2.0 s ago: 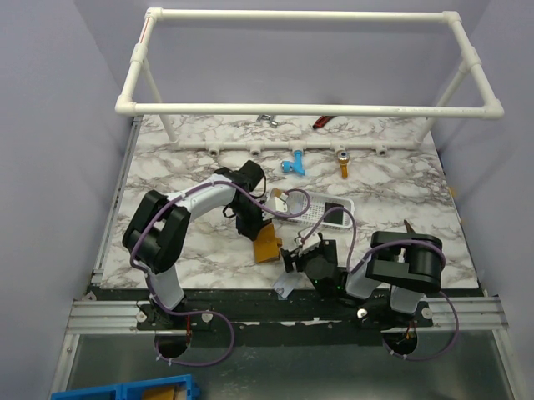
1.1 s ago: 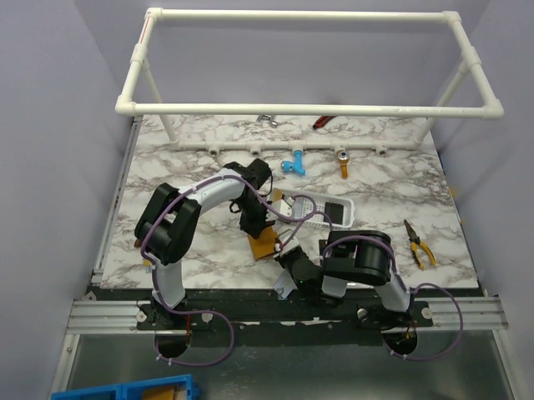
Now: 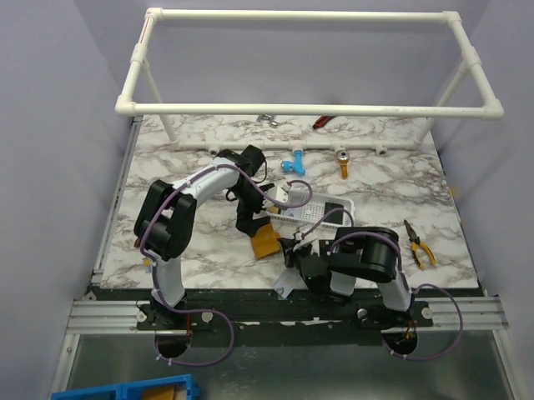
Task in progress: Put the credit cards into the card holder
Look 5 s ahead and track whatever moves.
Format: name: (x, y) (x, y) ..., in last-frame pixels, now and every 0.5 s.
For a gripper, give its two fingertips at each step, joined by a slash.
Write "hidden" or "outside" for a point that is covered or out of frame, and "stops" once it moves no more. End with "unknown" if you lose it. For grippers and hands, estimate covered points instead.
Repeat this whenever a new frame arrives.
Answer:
orange leather card holder: (264, 239) (268, 238) (267, 244) (266, 244) (262, 244) (254, 243) (251, 243) (257, 241) (263, 239) (266, 242) (269, 244)
robot's left gripper: (259, 213)/(254, 236) (267, 224)/(260, 246) (268, 226)/(258, 250) (269, 225)/(258, 249) (265, 225)/(254, 249) (256, 225)/(245, 249) (256, 220)/(247, 244) (253, 219)/(245, 243) (258, 218)/(249, 242) (263, 225)/(252, 250) (255, 214)/(249, 240)
robot's right gripper: (281, 237)/(281, 237) (283, 238)/(283, 238) (283, 240)/(289, 238) (280, 252)/(293, 240) (276, 249)/(285, 236) (269, 243)/(271, 241) (265, 240)/(265, 240) (271, 235)/(271, 235) (276, 232)/(276, 232) (281, 231)/(281, 231) (282, 229)/(289, 228)

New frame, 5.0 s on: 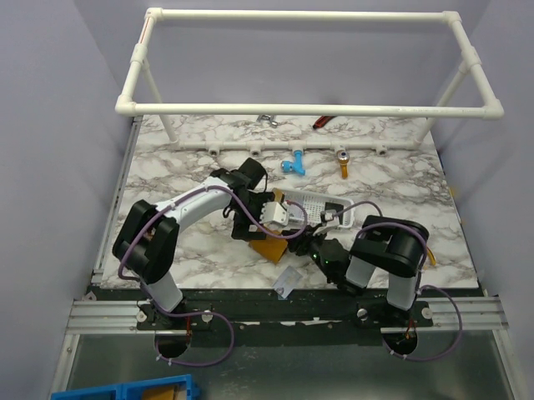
robot's left gripper: (256, 214)/(249, 240) (245, 212)/(243, 241) (248, 218)/(246, 246) (260, 220)/(257, 246) (255, 222)/(253, 248) (253, 216)/(253, 242) (251, 195)/(255, 221) (252, 209)/(257, 235) stops
robot's right gripper: (282, 230)/(289, 229) (271, 220)/(275, 218) (274, 241)/(274, 240) (273, 252)/(273, 252) (275, 231)/(275, 231) (278, 249)/(278, 249) (270, 241)/(272, 240) (294, 243)/(295, 243) (279, 248)/(293, 239) (267, 245)/(288, 231) (275, 240)/(286, 232)

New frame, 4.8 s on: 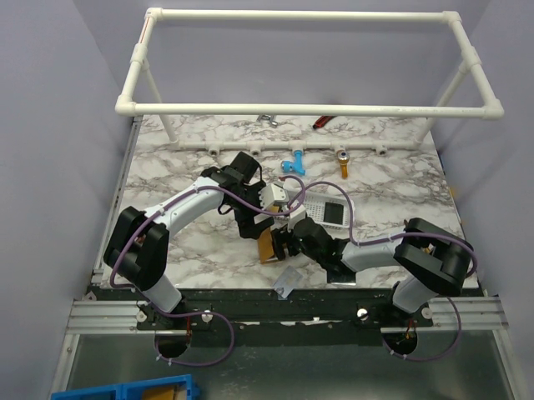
orange leather card holder: (270, 245) (270, 245) (270, 245) (269, 245) (269, 245) (278, 242) (279, 241) (280, 240) (281, 244) stops
robot's left gripper: (254, 212)/(258, 238) (255, 213)/(259, 238) (262, 210)/(266, 236) (272, 205)/(276, 232) (270, 201)/(275, 229) (254, 226)/(255, 254) (259, 231)/(256, 259) (274, 234)/(269, 263) (279, 245)/(274, 263) (276, 250)/(274, 255) (273, 251)/(272, 256)
robot's right gripper: (271, 242)/(289, 231) (276, 239)/(284, 234) (278, 241)/(287, 236) (277, 247)/(301, 237) (279, 243)/(301, 234) (293, 235)/(301, 234) (297, 233)/(298, 232) (297, 233)/(297, 233) (297, 239)/(297, 239) (296, 239)/(296, 239) (294, 227)/(296, 227)

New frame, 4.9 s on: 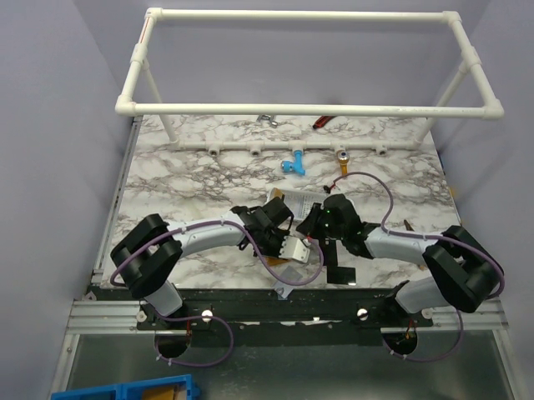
robot's right gripper: (297, 228)/(299, 228) (288, 230)/(299, 230) (289, 230)/(293, 230) (286, 237)/(293, 236) (293, 237)/(297, 237) (294, 235)/(294, 235) (286, 237)/(286, 237) (284, 241)/(284, 241) stops

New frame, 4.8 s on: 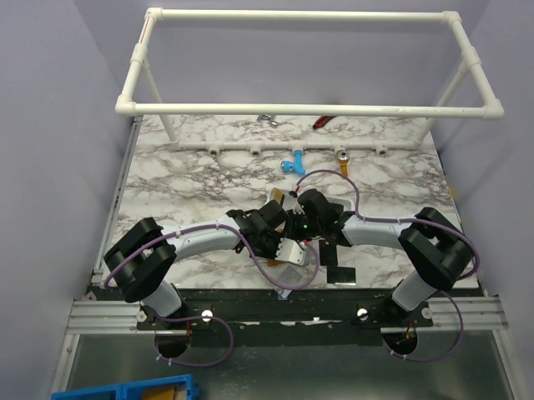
robot's left gripper: (270, 252)/(269, 254) (268, 252)/(267, 255) (266, 248)/(265, 251) (260, 235)/(260, 238) (237, 197)/(242, 230) (209, 181)/(227, 212) (189, 186)/(214, 204) (187, 180)/(213, 191) (181, 169)/(207, 176) (177, 186)/(204, 192) (170, 178)/(199, 182)
robot's right gripper: (280, 243)/(280, 243) (284, 244)/(284, 244) (287, 242)/(287, 242) (281, 239)/(281, 239) (272, 236)/(284, 237) (252, 199)/(273, 197) (341, 169)/(368, 177) (393, 193)/(418, 209) (389, 182)/(414, 197) (370, 185)/(396, 193) (368, 179)/(394, 187)

